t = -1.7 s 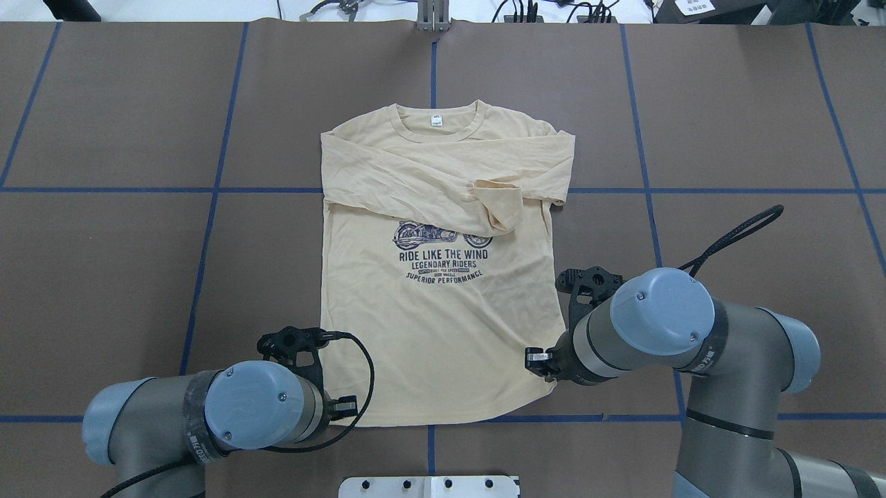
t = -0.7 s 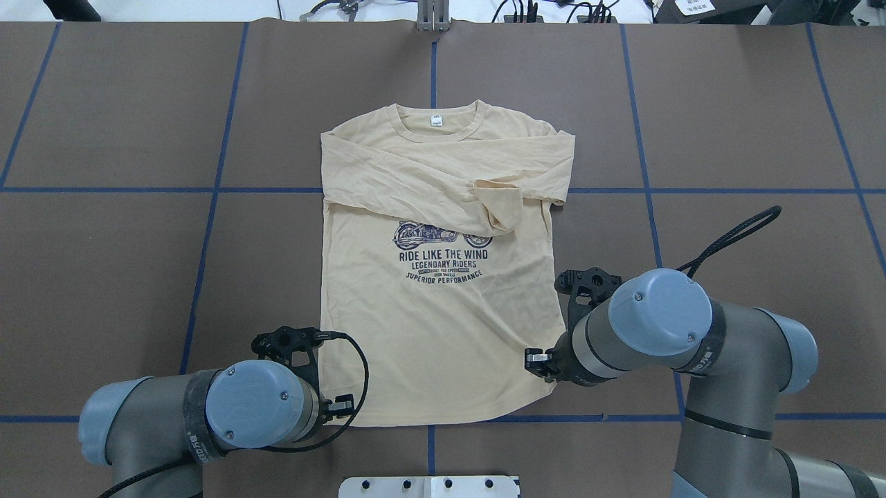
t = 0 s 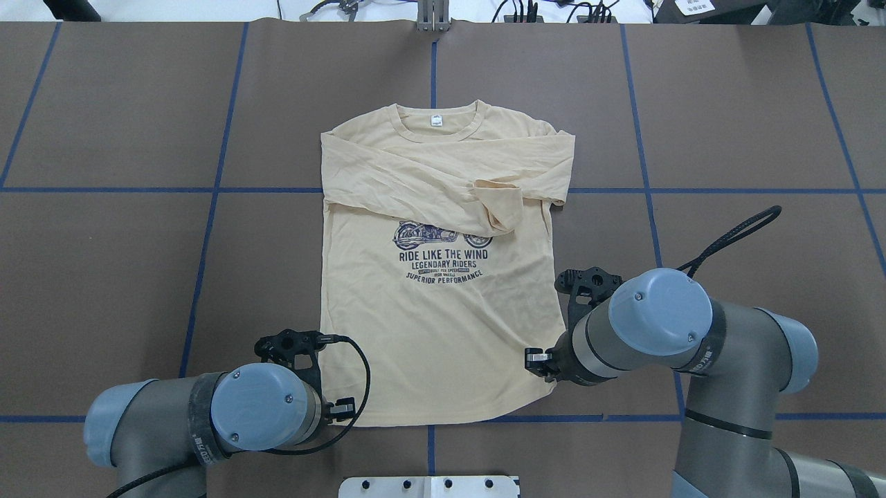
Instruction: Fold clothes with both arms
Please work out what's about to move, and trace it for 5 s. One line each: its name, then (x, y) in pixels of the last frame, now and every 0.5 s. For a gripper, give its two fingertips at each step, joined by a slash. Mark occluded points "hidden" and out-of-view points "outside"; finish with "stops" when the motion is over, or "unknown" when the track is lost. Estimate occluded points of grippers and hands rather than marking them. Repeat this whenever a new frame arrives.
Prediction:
cream printed shirt: (440, 260) (440, 260) (440, 260) (439, 263) (437, 278) (433, 300) (431, 309) (433, 259) (432, 230) (431, 218) (432, 213)
robot's left gripper: (304, 419)/(330, 415) (307, 419)/(328, 416) (316, 419)/(322, 418) (318, 415)/(318, 415) (293, 427)/(294, 427) (291, 481)/(291, 480) (292, 464)/(293, 464) (269, 325)/(269, 325) (269, 217)/(269, 217) (279, 173)/(280, 173) (297, 162)/(297, 162)
robot's right gripper: (548, 376)/(550, 376) (548, 374)/(550, 374) (548, 374)/(550, 374) (549, 371)/(551, 371) (557, 389)/(558, 389) (554, 455)/(556, 455) (544, 425)/(546, 426) (562, 296)/(564, 297) (555, 185)/(557, 186) (540, 140)/(541, 141) (532, 132)/(534, 133)

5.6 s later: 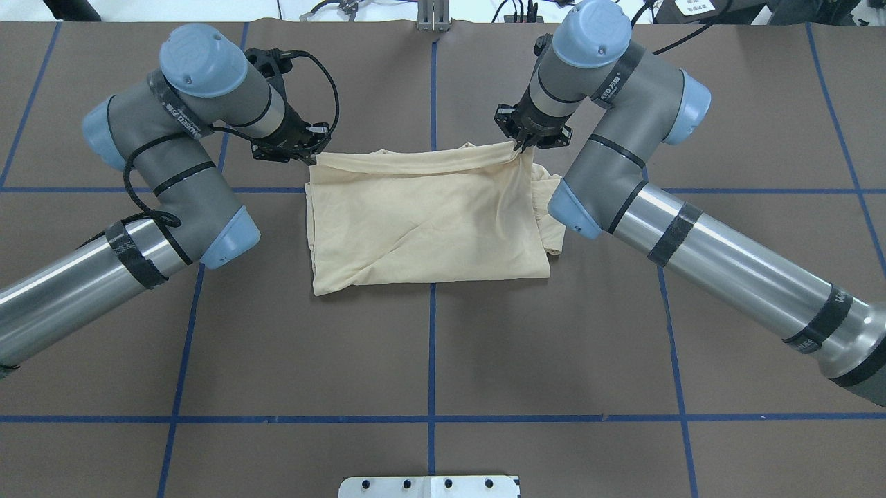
cream printed shirt: (431, 217) (431, 217) (431, 217) (431, 217) (431, 217) (431, 217) (431, 217) (431, 217) (428, 217) (425, 219) (421, 260)
robot's left gripper: (312, 161)/(312, 160) (315, 172)/(315, 172) (309, 172)/(330, 167) (289, 169)/(338, 158) (280, 174)/(330, 162) (275, 175)/(326, 164) stops
robot's right gripper: (518, 147)/(520, 148) (522, 158)/(523, 159) (516, 155)/(530, 159) (503, 151)/(547, 164) (500, 196)/(546, 211) (518, 224)/(564, 241) (515, 244)/(561, 260) (512, 258)/(557, 273) (526, 266)/(542, 272) (531, 273)/(533, 274) (499, 337)/(500, 337)

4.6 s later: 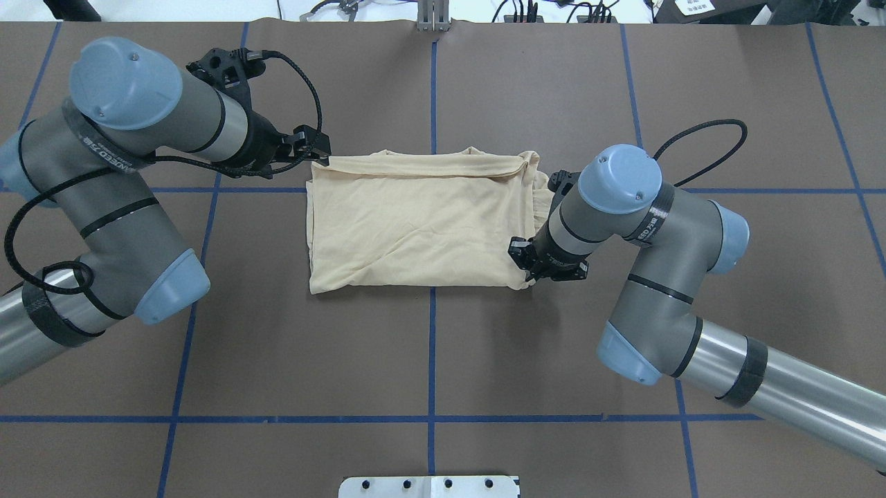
cream printed shirt: (425, 220) (420, 270) (418, 307) (421, 319) (425, 331) (428, 340) (428, 340) (429, 340) (429, 339) (430, 328) (426, 302)
robot's left gripper: (273, 172)/(325, 160) (270, 172)/(322, 161) (264, 177)/(316, 166) (271, 196)/(322, 186) (267, 237)/(317, 230) (283, 287)/(328, 281) (289, 291)/(326, 287) (307, 286)/(310, 285) (316, 265)/(317, 265) (354, 220)/(355, 220) (381, 180)/(382, 180)
robot's right gripper: (528, 279)/(530, 279) (489, 356)/(490, 356) (432, 452)/(433, 452) (411, 421)/(445, 437) (419, 305)/(471, 330) (429, 276)/(481, 300) (429, 274)/(482, 298) (433, 275)/(485, 299) (440, 273)/(491, 297) (450, 272)/(501, 296) (461, 273)/(511, 297)

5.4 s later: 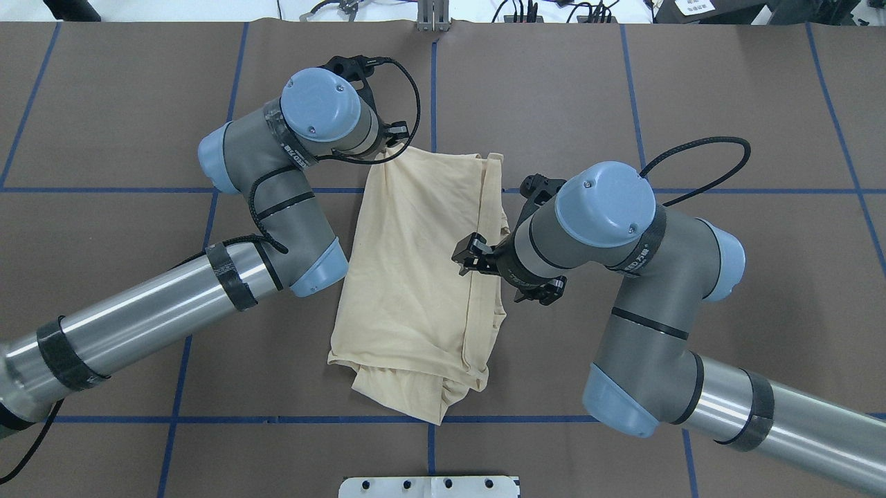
cream printed shirt: (422, 279) (401, 244) (398, 241) stops
robot's left gripper: (379, 147)/(380, 147) (335, 126)/(337, 126) (294, 123)/(332, 113) (270, 151)/(319, 137) (269, 160)/(318, 145) (270, 161)/(319, 146) (268, 162)/(317, 147) (261, 166)/(311, 151) stops
robot's right gripper: (464, 271)/(514, 295) (464, 267)/(514, 292) (460, 268)/(510, 292) (454, 283)/(502, 306) (439, 292)/(485, 315) (442, 291)/(486, 318) (446, 291)/(485, 324) (444, 300)/(478, 338) (445, 301)/(479, 340) (446, 300)/(473, 334) (450, 312)/(453, 315)

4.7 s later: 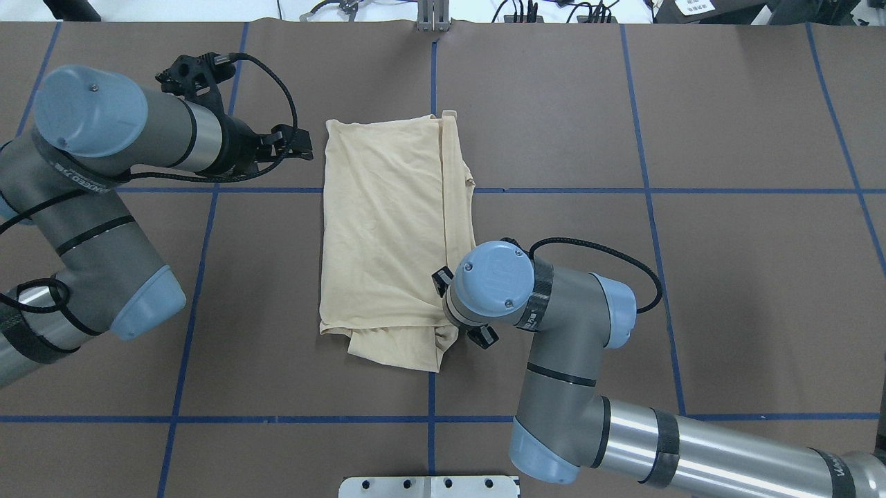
cream printed shirt: (396, 238) (395, 238) (395, 237) (395, 237) (396, 237) (396, 237) (396, 237) (396, 237) (398, 238) (402, 244) (404, 261)
robot's left gripper: (260, 169)/(309, 154) (260, 171)/(309, 156) (263, 173)/(309, 160) (283, 226)/(328, 212) (317, 297)/(360, 280) (312, 316)/(353, 300) (316, 325)/(352, 312) (321, 335)/(352, 324) (330, 336)/(347, 330) (337, 334)/(338, 334) (351, 373)/(352, 373)
robot's right gripper: (448, 304)/(465, 326) (448, 312)/(450, 314) (444, 310)/(446, 313) (449, 308)/(451, 311) (453, 308)/(454, 311) (452, 308)/(454, 311) (452, 308)/(454, 311) (453, 308)/(455, 311) (453, 308)/(455, 311) (459, 306)/(461, 308) (474, 323)/(476, 326)

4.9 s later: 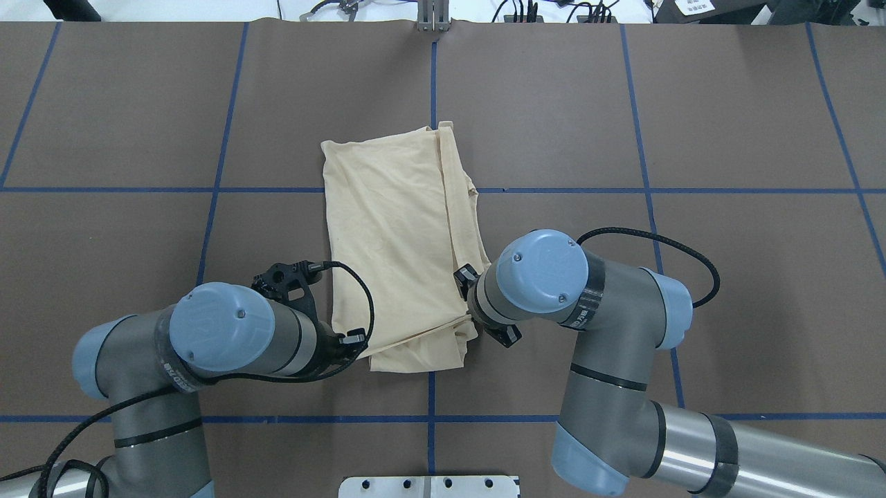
cream printed shirt: (404, 249) (404, 288) (399, 275) (396, 257) (390, 242) (384, 231) (379, 220) (378, 214) (379, 212) stops
robot's left gripper: (346, 356)/(347, 356) (360, 417)/(362, 417) (348, 407)/(349, 407) (324, 319)/(326, 319) (297, 248)/(299, 248) (315, 200)/(316, 200) (309, 175)/(310, 175) (302, 180)/(304, 179) (306, 176)/(308, 175) (264, 139)/(300, 127) (193, 118)/(242, 108)
robot's right gripper: (472, 314)/(474, 316) (469, 362)/(471, 365) (473, 343)/(475, 346) (469, 273)/(471, 276) (438, 216)/(440, 218) (418, 170)/(420, 173) (410, 162)/(412, 164) (422, 162)/(424, 165) (423, 161)/(426, 164) (419, 115)/(440, 137) (375, 128)/(419, 159)

